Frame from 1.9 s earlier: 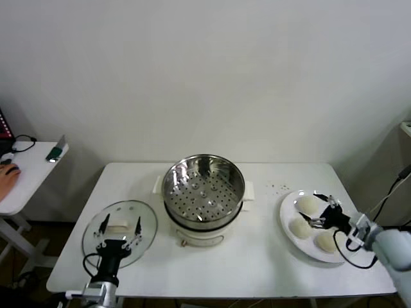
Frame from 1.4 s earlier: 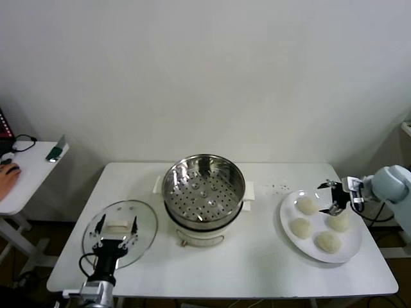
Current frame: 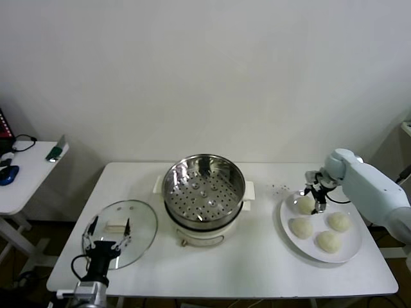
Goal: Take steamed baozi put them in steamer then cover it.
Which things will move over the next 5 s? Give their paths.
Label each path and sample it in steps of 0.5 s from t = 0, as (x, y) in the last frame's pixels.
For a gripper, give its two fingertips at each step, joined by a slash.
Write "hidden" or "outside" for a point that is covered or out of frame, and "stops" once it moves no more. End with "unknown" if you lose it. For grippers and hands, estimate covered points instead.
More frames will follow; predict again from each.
white baozi: (307, 205) (306, 202) (289, 174) (248, 150) (212, 159) (208, 167) (204, 175) (202, 178) stops
robot's left gripper: (99, 215)/(129, 217) (97, 216)/(128, 218) (97, 220)/(128, 222) (101, 219)/(132, 221) (101, 217)/(132, 219) (101, 216)/(132, 219) (100, 217)/(132, 219) (102, 217)/(133, 220) (102, 219)/(134, 222) (98, 224)/(130, 226) (97, 226)/(129, 228)
robot's right gripper: (308, 198)/(315, 216) (307, 193)/(315, 210) (279, 153)/(292, 168) (228, 145)/(247, 153) (198, 165)/(218, 166) (195, 177)/(215, 177) (194, 171)/(217, 172) (217, 146)/(239, 156) (279, 168)/(289, 190) (300, 206)/(309, 228) (305, 219)/(312, 241)

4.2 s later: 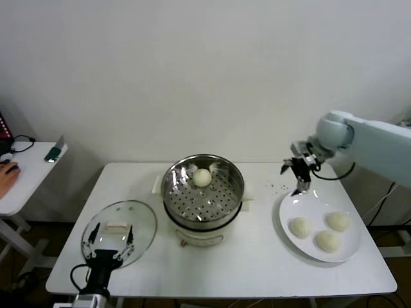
white baozi: (301, 227) (301, 227) (301, 227) (293, 203) (284, 179) (267, 153) (213, 154) (189, 180) (186, 191) (185, 197) (185, 197)
robot's left gripper: (101, 221)/(132, 224) (98, 224)/(129, 226) (97, 227)/(129, 229) (99, 229)/(130, 231) (98, 230)/(130, 232) (103, 230)/(134, 232) (104, 228)/(136, 231) (103, 228)/(135, 230) (103, 225)/(135, 227) (105, 223)/(136, 225) (101, 220)/(133, 222)
robot's right gripper: (291, 187)/(300, 209) (304, 214)/(312, 235) (304, 221)/(311, 242) (303, 219)/(308, 238) (298, 191)/(303, 209) (258, 139)/(261, 158) (207, 150)/(210, 169) (190, 178)/(195, 195) (188, 186)/(193, 207) (206, 171)/(213, 191) (269, 178)/(279, 200)

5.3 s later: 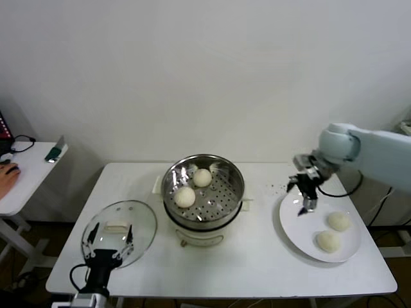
white baozi: (328, 241) (328, 241) (328, 241) (328, 239) (325, 235) (296, 223) (259, 208) (223, 194) (210, 207) (207, 209) (207, 209)
robot's left gripper: (100, 221)/(132, 223) (100, 225)/(131, 227) (101, 227)/(133, 229) (101, 228)/(133, 230) (99, 229)/(131, 231) (101, 231)/(133, 233) stops
robot's right gripper: (299, 201)/(309, 225) (326, 226)/(337, 250) (331, 232)/(342, 256) (327, 232)/(337, 254) (324, 228)/(333, 247) (289, 183)/(305, 197) (239, 165)/(261, 171) (209, 190)/(230, 189) (202, 210)/(223, 206) (197, 208)/(222, 205) (211, 174)/(236, 180)

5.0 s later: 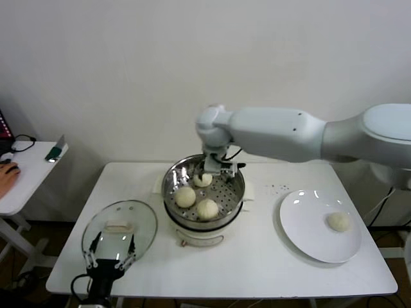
white baozi: (338, 221) (338, 221) (338, 221) (338, 220) (336, 215) (334, 210) (324, 203) (285, 190) (245, 178) (222, 173) (222, 179)
robot's left gripper: (102, 230)/(134, 233) (101, 232)/(133, 235) (102, 230)/(134, 233) (102, 232)/(134, 235) (103, 232)/(135, 236) (103, 234)/(135, 237) (107, 232)/(138, 235) (113, 229)/(144, 233) (123, 225)/(154, 231) stops
robot's right gripper: (211, 174)/(236, 180) (276, 163)/(292, 182) (327, 198)/(339, 219) (340, 210)/(351, 232) (338, 212)/(348, 233) (340, 215)/(348, 233) (323, 186)/(328, 203) (272, 146)/(275, 162) (230, 154)/(233, 171) (224, 172)/(228, 189) (225, 179)/(230, 197)

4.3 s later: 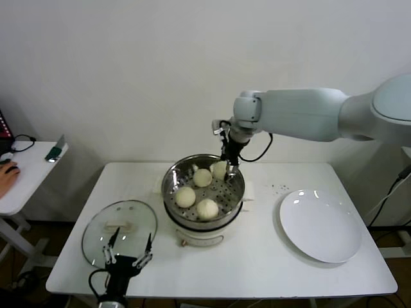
white baozi: (222, 170) (222, 176) (222, 183) (222, 189) stops
robot's left gripper: (121, 226)/(151, 231) (120, 225)/(150, 230) (119, 225)/(150, 230) (118, 224)/(148, 230) (115, 220)/(146, 226) (110, 216)/(141, 223) (113, 205)/(134, 220) (118, 210)/(125, 226) (116, 212)/(118, 228) (116, 204)/(120, 219) (119, 202)/(122, 215)
robot's right gripper: (225, 166)/(229, 183) (225, 179)/(229, 196) (224, 176)/(230, 197) (230, 159)/(234, 181) (235, 137)/(228, 160) (272, 129)/(254, 145) (315, 150)/(291, 157) (342, 183)/(316, 185) (344, 194)/(318, 194) (343, 197)/(317, 198) (341, 199)/(315, 201)

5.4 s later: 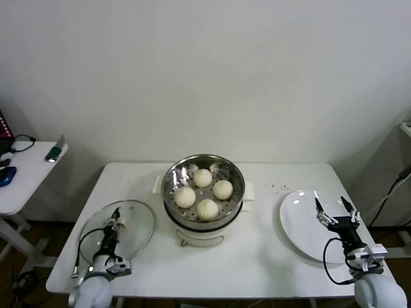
glass lid with white handle: (117, 233) (105, 221) (92, 210) (119, 197) (172, 184) (202, 184) (204, 187) stops
robot's left gripper: (118, 206)/(120, 211) (112, 204)/(113, 206) (91, 185)/(92, 186) (114, 159)/(115, 160) (176, 149)/(177, 151) (207, 159)/(207, 161) (206, 160)/(206, 162) (207, 162)/(207, 164) (206, 163)/(206, 164) (203, 159)/(204, 167) (198, 162)/(203, 182)
robot's right gripper: (339, 199)/(313, 200) (340, 196)/(314, 198) (338, 191)/(313, 193) (330, 184)/(305, 188) (331, 185)/(307, 189) (336, 188)/(311, 192) (337, 190)/(312, 194) (336, 190)/(311, 194) (335, 190)/(311, 194) (334, 191)/(310, 196) (333, 194)/(309, 198)

